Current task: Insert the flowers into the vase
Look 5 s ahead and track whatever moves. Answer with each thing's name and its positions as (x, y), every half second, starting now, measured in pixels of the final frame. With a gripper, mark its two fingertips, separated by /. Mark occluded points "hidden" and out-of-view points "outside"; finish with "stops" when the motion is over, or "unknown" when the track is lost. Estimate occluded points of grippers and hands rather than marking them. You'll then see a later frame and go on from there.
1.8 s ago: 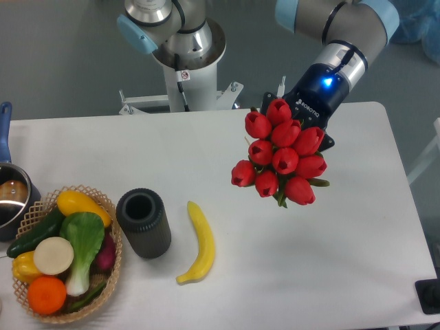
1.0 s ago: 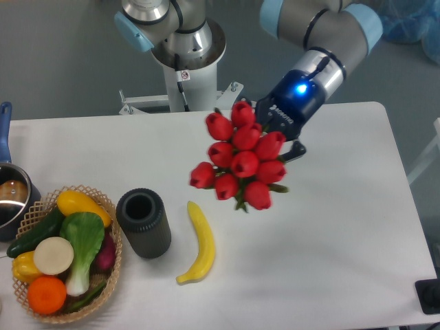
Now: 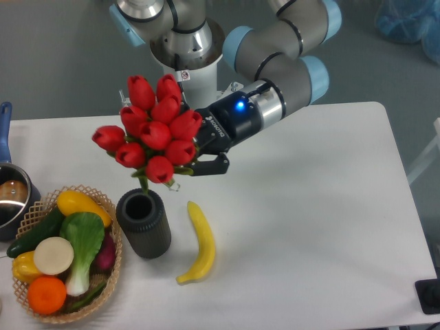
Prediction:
red tulip bouquet: (150, 134) (122, 123) (102, 129) (103, 138) (105, 142) (107, 148) (111, 158) (117, 171) (122, 177) (127, 183) (129, 185)
gripper: (159, 171)/(148, 156) (134, 164)/(124, 149) (114, 169)/(106, 154) (111, 175)/(103, 160) (113, 179)/(105, 164) (113, 182)/(105, 166) (117, 189)/(109, 174) (122, 200)/(114, 185) (128, 208)/(120, 193) (131, 212)/(123, 197) (135, 210)/(126, 195)

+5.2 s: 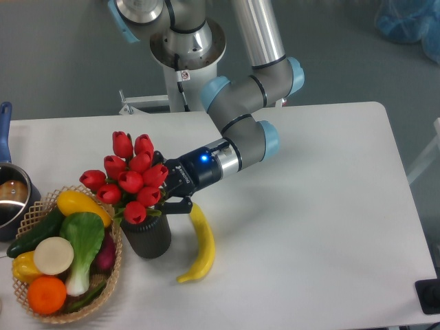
red tulip bouquet: (129, 184) (127, 184) (131, 188) (129, 190) (131, 188) (130, 187) (125, 191) (121, 196) stops
gripper: (134, 210)/(125, 194) (133, 209)/(123, 193) (137, 213)/(122, 188) (139, 214)/(122, 185) (139, 214)/(122, 185) (144, 215)/(123, 180) (144, 214)/(123, 179) (157, 217)/(135, 182) (192, 208)/(165, 177) (244, 190)/(211, 164) (307, 165)/(268, 148)

